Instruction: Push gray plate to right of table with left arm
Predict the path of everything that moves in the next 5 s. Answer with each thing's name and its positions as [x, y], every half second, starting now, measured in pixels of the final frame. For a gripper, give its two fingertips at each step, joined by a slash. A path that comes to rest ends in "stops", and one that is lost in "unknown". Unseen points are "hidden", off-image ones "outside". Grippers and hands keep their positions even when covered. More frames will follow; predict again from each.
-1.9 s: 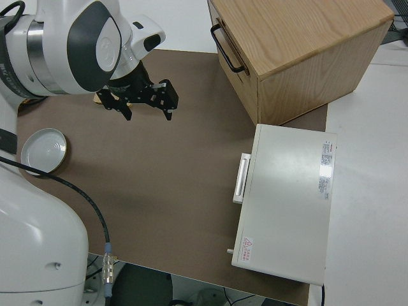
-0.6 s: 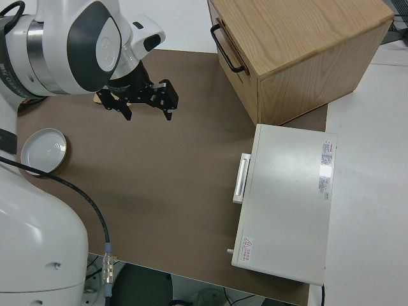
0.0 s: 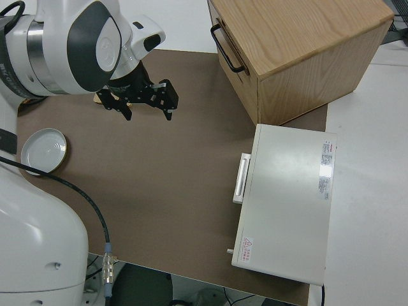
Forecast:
gray plate: [44, 152] [44, 152] [44, 152] [44, 152] [44, 152] [44, 152] [45, 153] [53, 155] [70, 157] [89, 160] [110, 164]
left gripper: outside outside outside outside [34, 157]/[21, 162] [31, 156]/[24, 159] [29, 155]/[26, 157] [36, 156]/[34, 158] [53, 159]/[51, 161] [71, 163]/[69, 164] [91, 167]/[89, 168]

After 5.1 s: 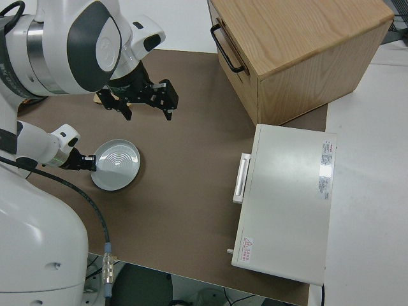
gray plate: [115, 164] [131, 172] [145, 179] [149, 182] [152, 185] stops
left gripper: [96, 168]/[94, 170] [111, 176]/[108, 177] [124, 183]/[122, 185] [129, 185]/[126, 187] [134, 187]/[131, 189] [128, 183]/[122, 184] [99, 167]/[85, 168] [70, 151]/[48, 151] outside outside outside

